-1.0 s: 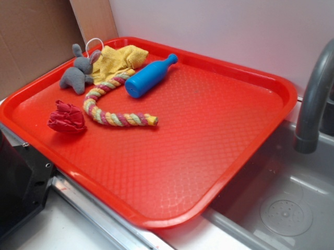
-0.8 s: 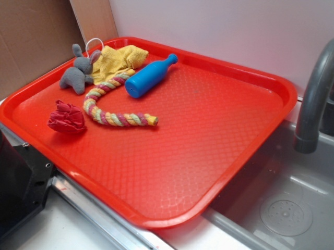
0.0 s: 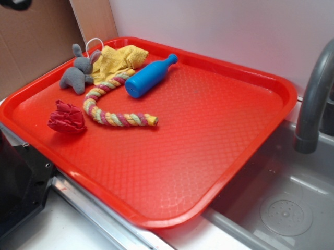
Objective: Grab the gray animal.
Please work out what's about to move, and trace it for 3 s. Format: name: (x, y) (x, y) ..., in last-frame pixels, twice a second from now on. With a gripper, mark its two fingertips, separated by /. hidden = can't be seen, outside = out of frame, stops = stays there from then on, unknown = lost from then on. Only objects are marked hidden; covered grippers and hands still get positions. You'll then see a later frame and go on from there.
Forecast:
gray plush rabbit: (79, 71) (79, 71) (79, 71) (77, 69) (76, 67) (71, 43) (63, 3)
robot's right gripper: outside/(22, 1) (29, 27)/(55, 28) (56, 61)/(82, 63) (70, 74)/(93, 78) (75, 77)/(92, 80) (60, 43)/(79, 46) outside

